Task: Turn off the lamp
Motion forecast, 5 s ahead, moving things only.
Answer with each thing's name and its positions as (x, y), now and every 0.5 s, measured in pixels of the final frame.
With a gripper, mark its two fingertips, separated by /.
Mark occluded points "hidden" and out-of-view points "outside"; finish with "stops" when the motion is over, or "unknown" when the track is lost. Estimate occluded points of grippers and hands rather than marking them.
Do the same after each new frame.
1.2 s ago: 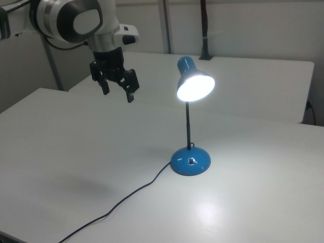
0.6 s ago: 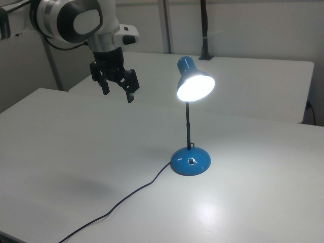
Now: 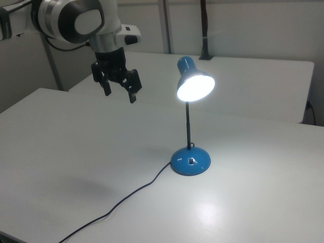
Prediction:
gripper: (133, 102)/(111, 95) (150, 113)/(121, 112) (167, 139)/(147, 138) (177, 149)/(176, 149) (190, 161)/(190, 161) (195, 165)/(195, 165) (194, 162)/(194, 162) (194, 164)/(194, 163) (194, 166)/(194, 166) (183, 180)/(174, 178) (174, 165)/(147, 159)

